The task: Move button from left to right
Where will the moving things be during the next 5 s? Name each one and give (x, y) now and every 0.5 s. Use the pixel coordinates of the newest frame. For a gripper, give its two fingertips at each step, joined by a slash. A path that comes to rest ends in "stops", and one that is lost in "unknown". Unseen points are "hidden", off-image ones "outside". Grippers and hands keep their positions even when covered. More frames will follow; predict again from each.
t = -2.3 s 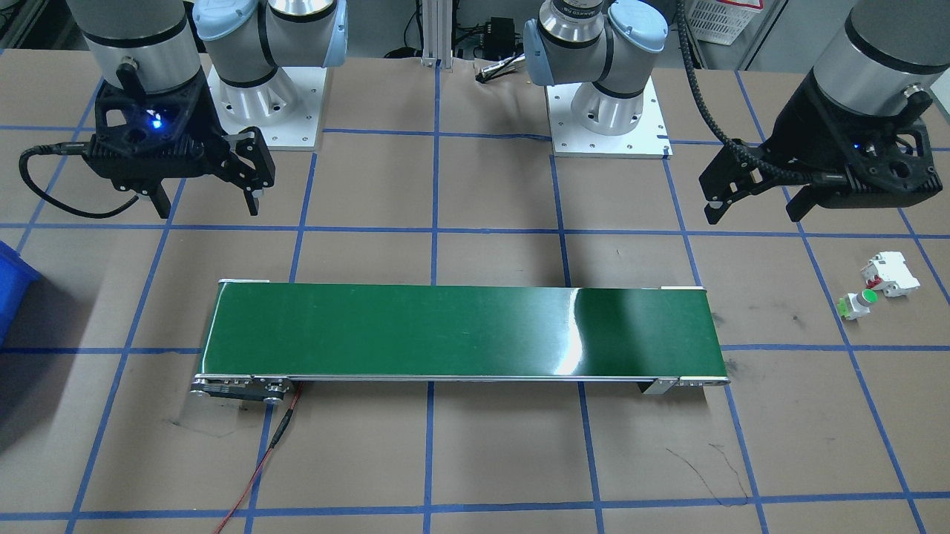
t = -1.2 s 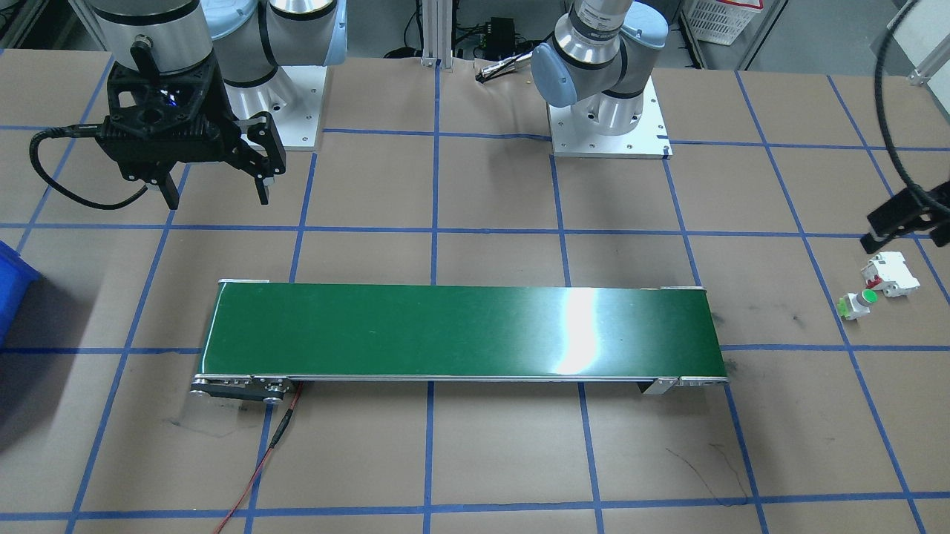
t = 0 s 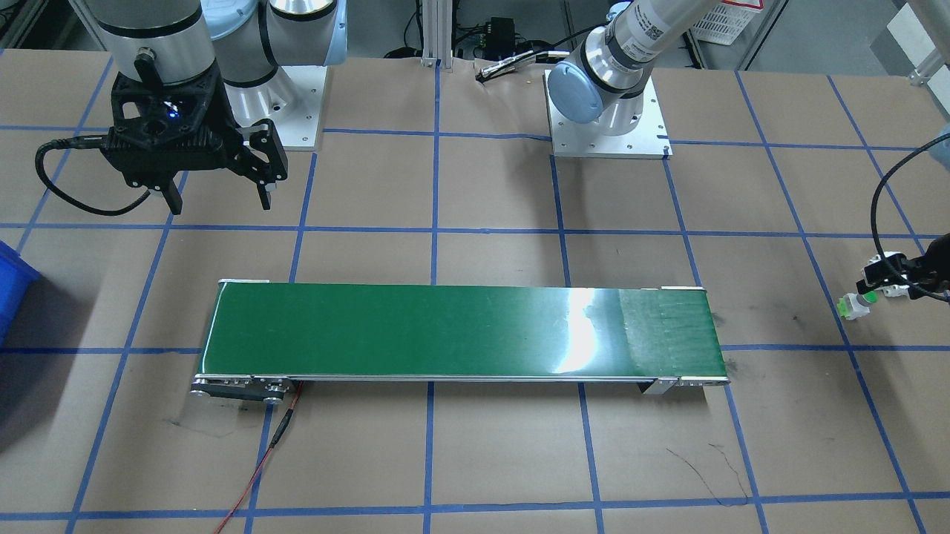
green-capped push button: (857, 304) (857, 304) (857, 304) (857, 304) (858, 304) (839, 302) (815, 300) (785, 303) (745, 317) (718, 324) (700, 326)
right gripper: (862, 289)/(908, 295) (856, 292)/(895, 299) (850, 295)/(882, 302) (849, 297)/(875, 305) (853, 298)/(874, 305) (835, 295)/(855, 303) (811, 291)/(831, 300) (782, 292)/(801, 302) (742, 305)/(761, 314) (715, 312)/(735, 321) (698, 312)/(720, 323)

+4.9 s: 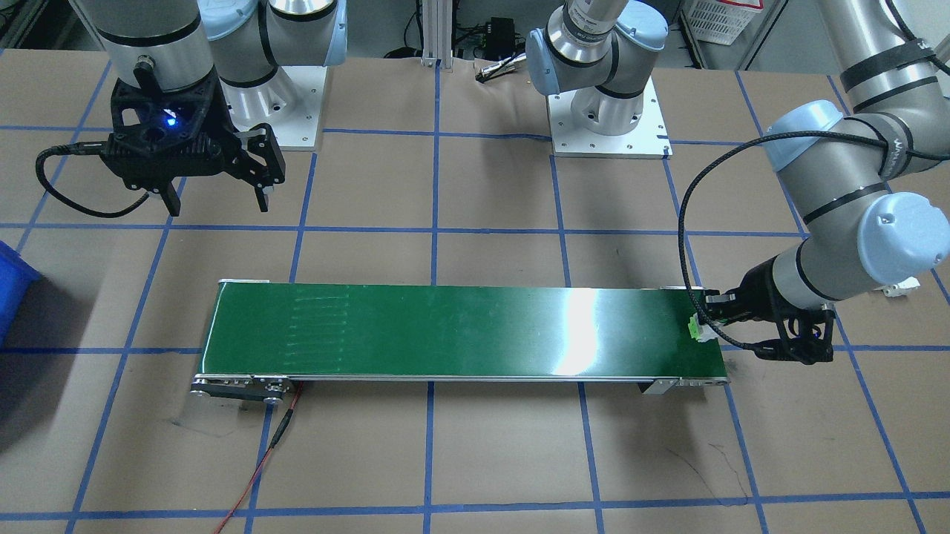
green-capped push button: (704, 326) (677, 326) (651, 326) (621, 326) (580, 326) (539, 326) (499, 326) (459, 325) (418, 325) (374, 325) (309, 326)
left gripper: (174, 215)/(264, 211) (179, 218)/(268, 212) (184, 221)/(272, 213) (206, 234)/(289, 226) (273, 273)/(340, 268) (337, 311)/(389, 308) (363, 328)/(411, 319) (387, 344)/(429, 329) (381, 343)/(418, 326) (368, 342)/(400, 323) (300, 340)/(331, 323)
right gripper: (701, 314)/(720, 325) (681, 294)/(723, 307) (662, 274)/(725, 290) (655, 257)/(732, 271) (676, 250)/(751, 249) (696, 243)/(768, 228) (701, 242)/(772, 227) (705, 242)/(777, 225) stops

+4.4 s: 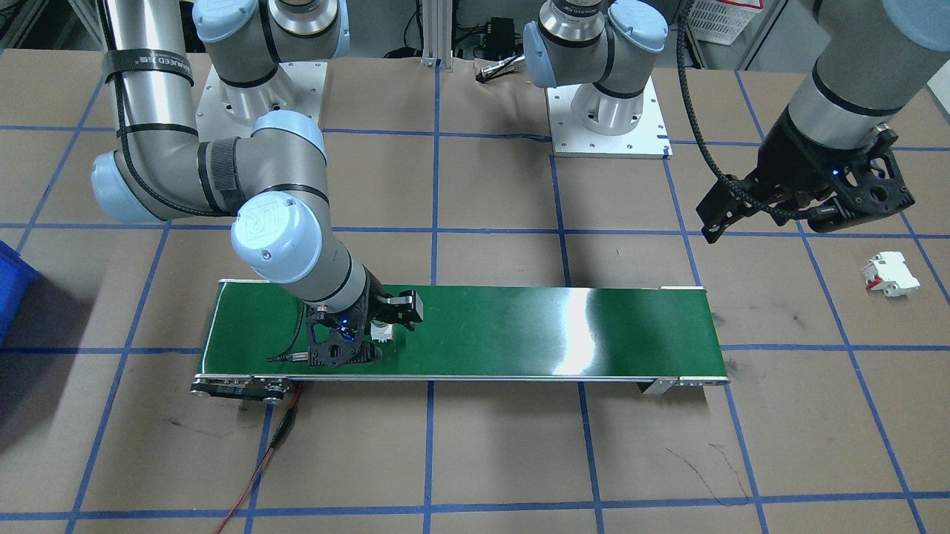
green-capped push button: (382, 325) (317, 326) (252, 326) (75, 290) hidden hidden hidden hidden hidden hidden hidden
left gripper: (376, 343)/(408, 323) (308, 340)/(339, 323) (240, 337)/(270, 322) (69, 302)/(97, 289) outside outside outside outside outside outside outside
right gripper: (710, 242)/(781, 224) (711, 242)/(782, 224) (712, 242)/(783, 224) (712, 243)/(784, 225) (712, 244)/(783, 226) (711, 245)/(783, 227) (711, 246)/(782, 228) (704, 244)/(777, 227) (698, 243)/(772, 226) (691, 242)/(766, 226) (682, 243)/(757, 228)

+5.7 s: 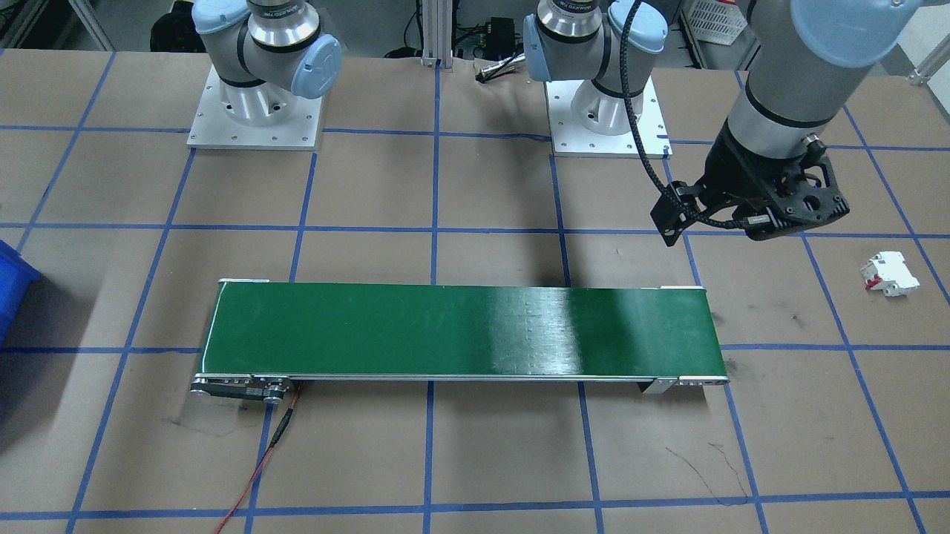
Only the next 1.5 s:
right gripper: (669, 245)/(745, 230) (669, 246)/(745, 231) (662, 246)/(737, 231) (647, 246)/(721, 231)

